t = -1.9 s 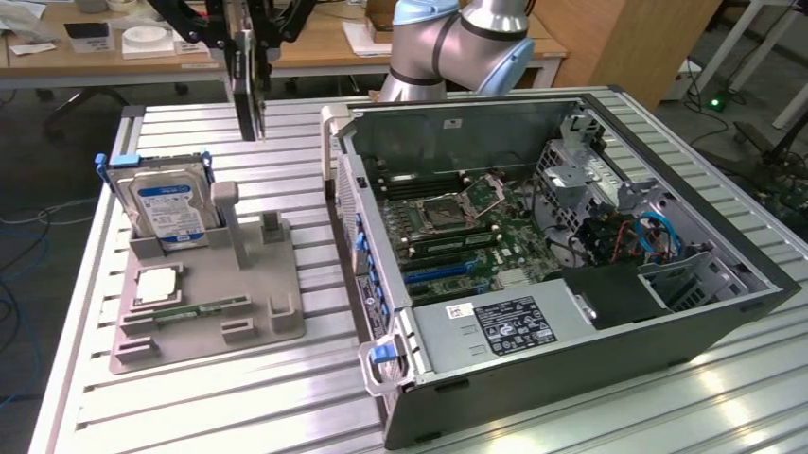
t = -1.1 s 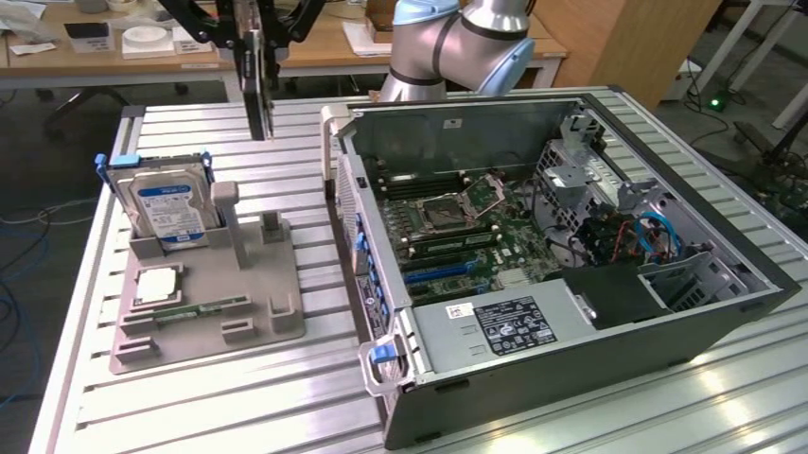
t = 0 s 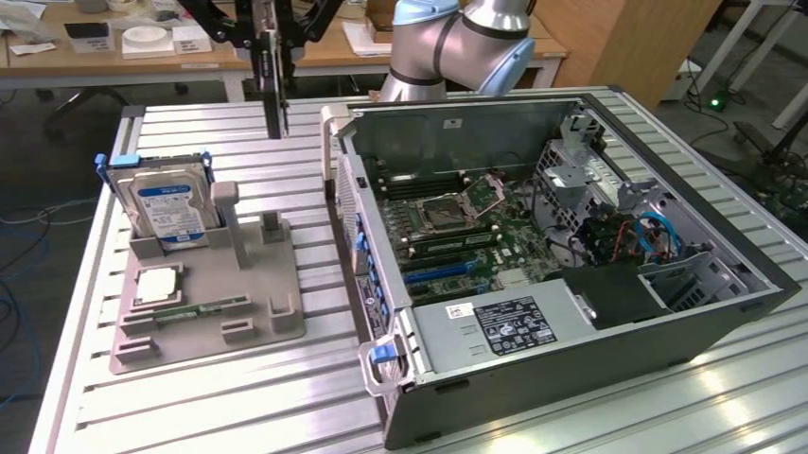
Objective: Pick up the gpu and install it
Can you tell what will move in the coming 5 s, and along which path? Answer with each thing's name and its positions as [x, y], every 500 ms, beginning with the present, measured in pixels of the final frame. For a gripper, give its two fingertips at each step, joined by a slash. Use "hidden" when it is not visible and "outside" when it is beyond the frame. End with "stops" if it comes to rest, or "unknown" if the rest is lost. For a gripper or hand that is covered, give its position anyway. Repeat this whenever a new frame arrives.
graphics card: [273, 74] [278, 74] [285, 74] [293, 74] [300, 73] [304, 73] [306, 73] [310, 73] [313, 73] stops
gripper: [286, 88]/[264, 88] [292, 87]/[270, 88] [297, 87]/[275, 88] [305, 87]/[283, 87] [309, 86]/[288, 87] [311, 87]/[290, 88] [313, 87]/[291, 88] [316, 87]/[294, 88] [319, 87]/[298, 88] stops

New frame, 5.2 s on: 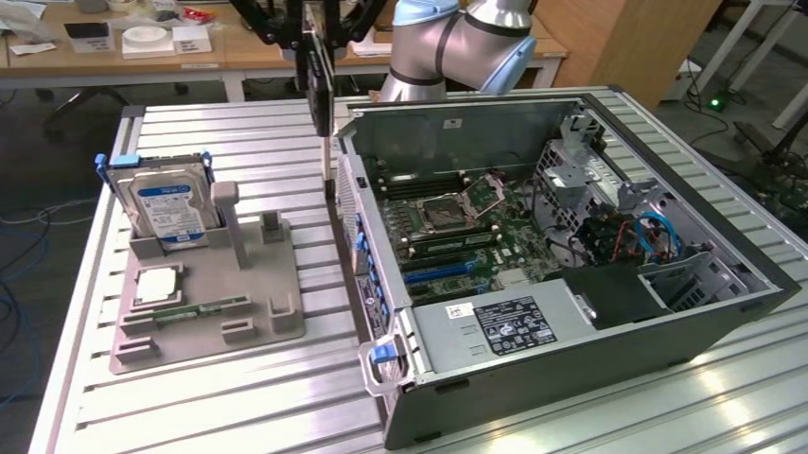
graphics card: [319, 73] [322, 73] [326, 73] [331, 73] [334, 73] [337, 72] [340, 72] [345, 72] [351, 72] [357, 72] [364, 72]
gripper: [325, 87]/[304, 88] [327, 87]/[306, 88] [331, 87]/[310, 88] [335, 87]/[314, 88] [338, 86]/[317, 88] [341, 86]/[321, 87] [345, 86]/[325, 87] [349, 86]/[329, 87] [353, 86]/[333, 87] [359, 86]/[339, 87] [365, 85]/[345, 86]

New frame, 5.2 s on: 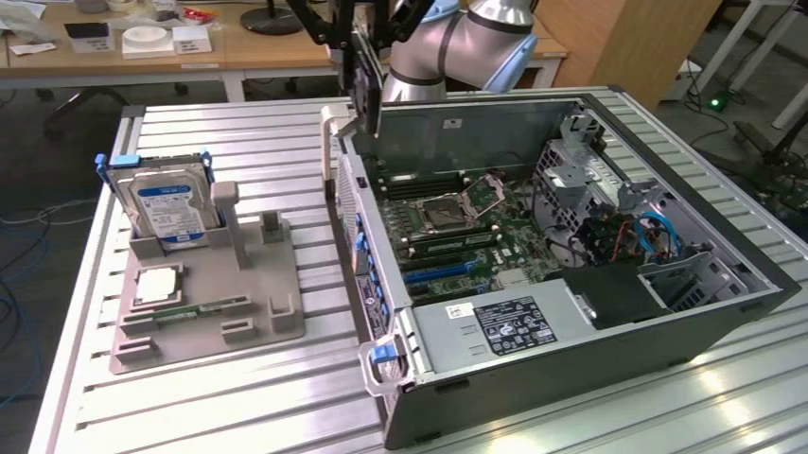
graphics card: [366, 72] [372, 72] [379, 72] [386, 71] [393, 71] [401, 71] [410, 70] [418, 70] [427, 69] [435, 69] [443, 69]
gripper: [368, 85]/[348, 86] [374, 85]/[354, 86] [380, 85]/[360, 86] [387, 84]/[367, 85] [393, 84]/[374, 85] [400, 84]/[381, 85] [407, 84]/[389, 85] [416, 83]/[397, 84] [423, 83]/[405, 84] [431, 83]/[413, 84] [439, 82]/[421, 83]

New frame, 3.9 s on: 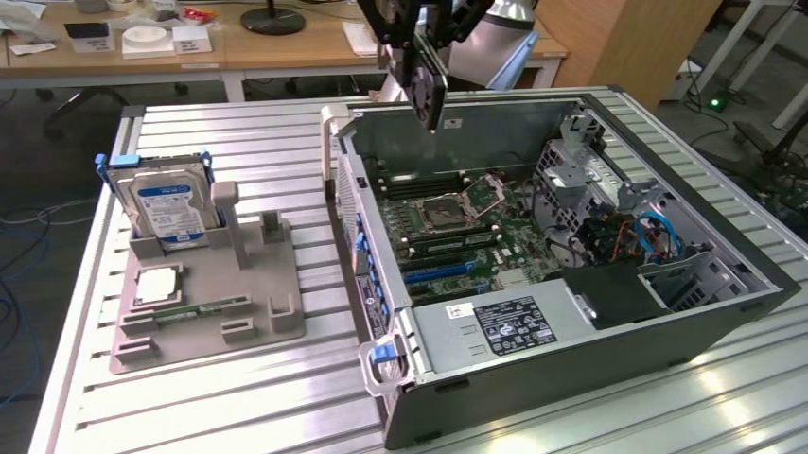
graphics card: [425, 69] [434, 69] [442, 69] [450, 68] [459, 68] [467, 68] [474, 68] [481, 67] [487, 67] [493, 67] [498, 67]
gripper: [422, 83]/[403, 84] [430, 83]/[411, 84] [438, 82]/[420, 83] [445, 82]/[427, 83] [453, 82]/[436, 83] [459, 82]/[442, 83] [467, 81]/[450, 82] [475, 81]/[458, 82] [481, 81]/[464, 82] [487, 81]/[471, 82] [493, 81]/[476, 81]

